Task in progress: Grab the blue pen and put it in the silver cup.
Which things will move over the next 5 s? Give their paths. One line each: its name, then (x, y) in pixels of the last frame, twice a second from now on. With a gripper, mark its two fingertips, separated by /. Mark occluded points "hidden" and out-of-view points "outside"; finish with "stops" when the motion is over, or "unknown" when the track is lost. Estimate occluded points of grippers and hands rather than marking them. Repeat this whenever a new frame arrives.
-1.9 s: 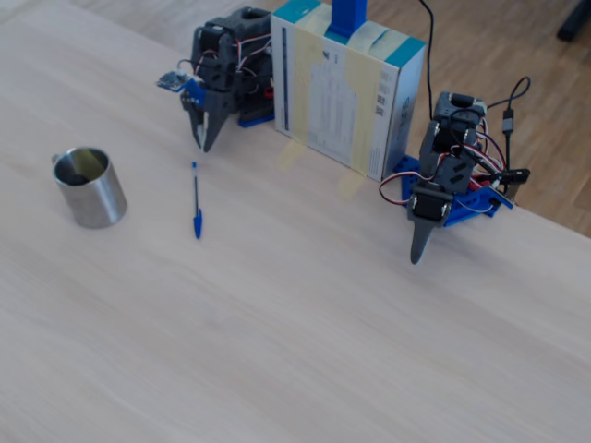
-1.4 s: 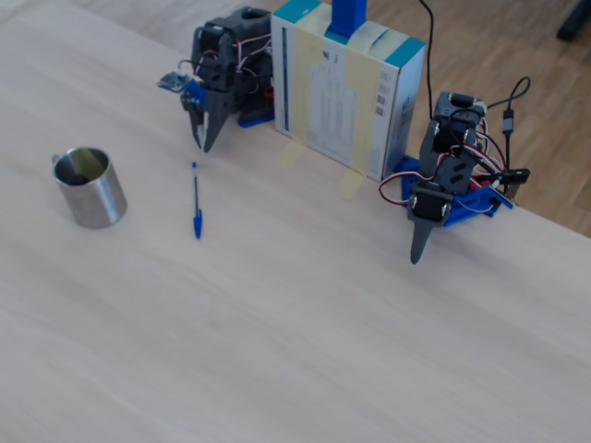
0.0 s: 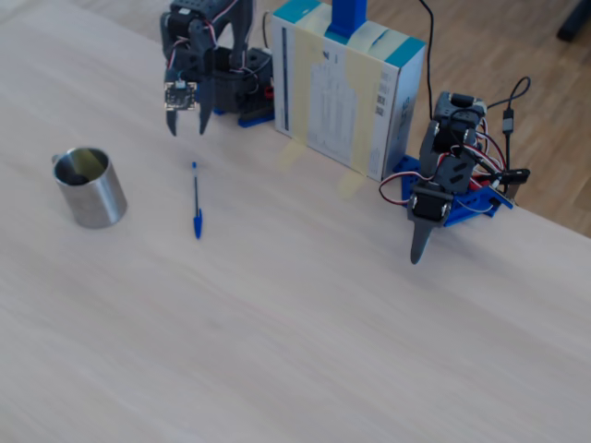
blue pen: (196, 200) (196, 200) (196, 200) (196, 200) (196, 200) (196, 200) (200, 199) (203, 198) (205, 195) (206, 190) (207, 186)
gripper: (195, 146)/(185, 139) (185, 157)/(175, 150) (184, 185)/(173, 178) (203, 201)/(190, 197) (207, 213)/(194, 208) (208, 219)/(196, 213) (208, 219)/(196, 213) (208, 217)/(206, 216) (208, 216)/(206, 215) (208, 212)/(206, 211) (210, 205)/(208, 204)

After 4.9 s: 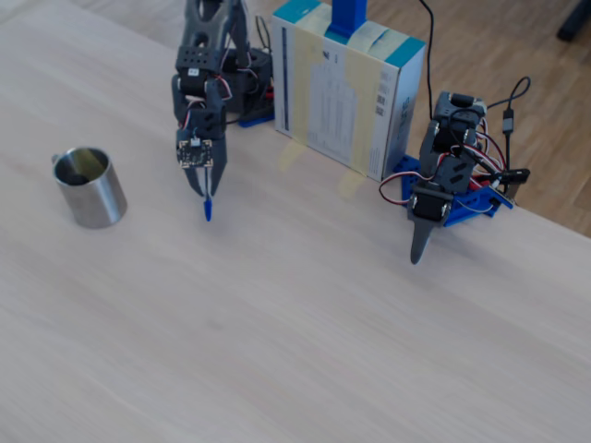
blue pen: (207, 186) (208, 180) (208, 167) (183, 146) (158, 125) (132, 103) (108, 87) (91, 75) (77, 59) (73, 69) (74, 91)
gripper: (208, 206)/(207, 205) (210, 200)/(208, 200) (210, 173)/(208, 173) (207, 147)/(205, 148) (169, 106)/(167, 107) (127, 90)/(125, 91) (96, 67)/(95, 69) (84, 51)/(83, 52) (65, 35)/(64, 37) (62, 43)/(61, 44) (60, 75)/(59, 76)

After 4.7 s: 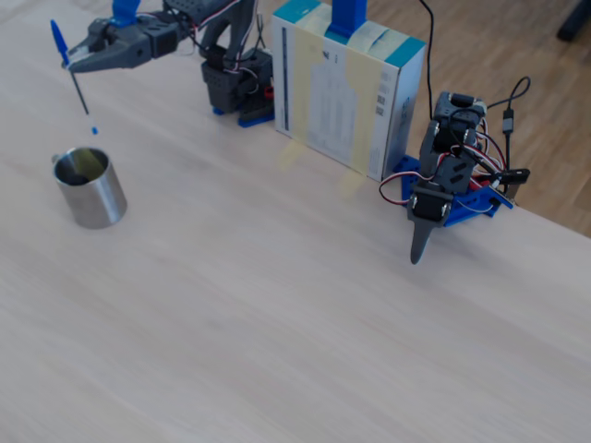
blue pen: (74, 77) (74, 101) (71, 109) (68, 117) (67, 127) (76, 143) (82, 153) (84, 155) (86, 156) (84, 170) (87, 177)
gripper: (61, 57)/(60, 58) (60, 85)/(59, 86) (46, 83)/(46, 84) (45, 96)/(44, 97) (51, 119)/(51, 120) (61, 142)/(60, 143) (71, 152)/(71, 152) (71, 152)/(71, 152) (75, 155)/(74, 155) (75, 149)/(72, 150) (84, 137)/(71, 147)

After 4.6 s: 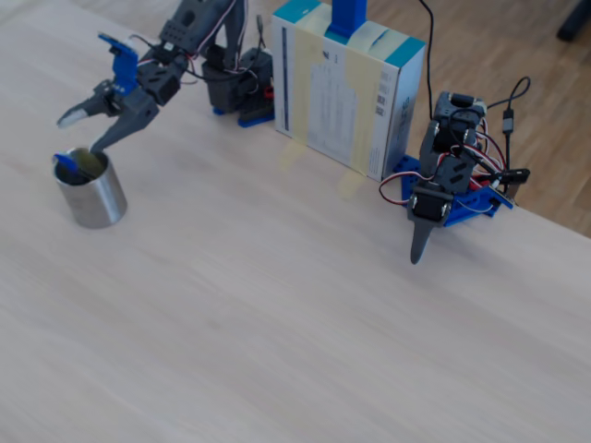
blue pen: (84, 174) (88, 177) (92, 181) stops
gripper: (78, 148)/(70, 152) (84, 135)/(71, 146) (92, 134)/(78, 145) (105, 124)/(87, 138) (119, 118)/(99, 133) (131, 121)/(111, 136) (144, 146)/(131, 150) (155, 149)/(148, 146) (175, 152)/(170, 142) (186, 151)/(181, 136) (184, 151)/(183, 149)

